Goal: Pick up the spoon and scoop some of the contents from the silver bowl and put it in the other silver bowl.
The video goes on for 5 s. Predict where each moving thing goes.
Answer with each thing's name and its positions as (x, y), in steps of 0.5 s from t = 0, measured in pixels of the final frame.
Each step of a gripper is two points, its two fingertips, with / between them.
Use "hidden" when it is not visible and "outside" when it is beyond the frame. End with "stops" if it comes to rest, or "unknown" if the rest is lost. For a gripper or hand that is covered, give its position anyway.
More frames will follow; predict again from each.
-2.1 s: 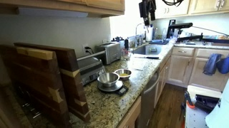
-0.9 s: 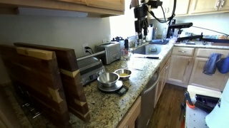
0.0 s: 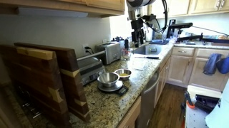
long metal spoon: (131, 68) (131, 68) (131, 68) (131, 68) (131, 68) (131, 68) (131, 68) (131, 68) (131, 68) (132, 65) (132, 62)
gripper: (142, 44)/(137, 47) (137, 52)/(133, 56) (136, 54)/(132, 57) (136, 59)/(132, 62) (133, 63)/(130, 66) (131, 65)/(129, 68) (129, 67)/(128, 69) (130, 67)/(129, 68) (130, 68)/(129, 68) (130, 66)/(130, 67) (131, 62)/(131, 62)

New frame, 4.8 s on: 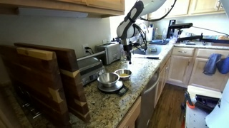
long metal spoon: (132, 63) (133, 61) (135, 63) (134, 63) (134, 63) (134, 62) (132, 62) (130, 63) (128, 64) (127, 66) (127, 66)
gripper: (130, 63)/(130, 64) (132, 61)/(132, 62) (134, 65)/(134, 65) (133, 65)/(133, 65) (132, 65)/(133, 65) (132, 63)/(132, 64) (132, 64)/(132, 64) (131, 65)/(132, 65) (127, 67)/(128, 67) (127, 66)/(127, 66) (127, 68)/(127, 68)

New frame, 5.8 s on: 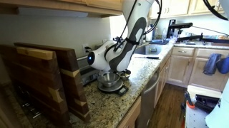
long metal spoon: (128, 68) (128, 68) (128, 68) (128, 67) (126, 65) (121, 64) (117, 65) (116, 66) (115, 68) stops
spoonful of yellow grains: (123, 75) (123, 75) (122, 74) (121, 73) (119, 70) (114, 70) (111, 70) (110, 72) (108, 74) (107, 75) (108, 77)
gripper: (124, 71)/(125, 71) (126, 71)/(127, 72) (127, 70)/(127, 70) (127, 70)/(127, 70) (126, 66)/(126, 66) (121, 64)/(121, 64) (115, 66)/(116, 66) (113, 66)/(113, 66) (113, 68)/(113, 68) (112, 67)/(112, 68) (110, 67)/(111, 67)

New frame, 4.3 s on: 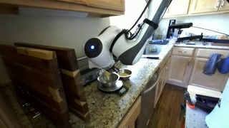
long metal spoon: (115, 69) (116, 70) (116, 70) (116, 69) (118, 71) (118, 69) (120, 63) (125, 59) (128, 60) (129, 64) (131, 66)
spoonful of yellow grains: (107, 74) (107, 76) (108, 80) (109, 82) stops
gripper: (112, 68)/(113, 68) (111, 67)/(112, 68) (109, 65)/(110, 66) (110, 63)/(110, 64) (114, 67)/(114, 67) (114, 67)/(115, 68) (119, 63)/(119, 64) (125, 58)/(125, 58) (127, 59)/(127, 60) (128, 64)/(128, 64) (130, 67)/(130, 67)

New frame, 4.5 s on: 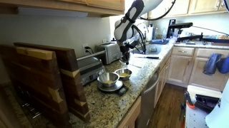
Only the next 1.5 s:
long metal spoon: (129, 64) (131, 66) (133, 69) (133, 69)
gripper: (128, 64)/(128, 64) (131, 67)/(130, 67) (132, 68)/(132, 69) (130, 65)/(128, 67)

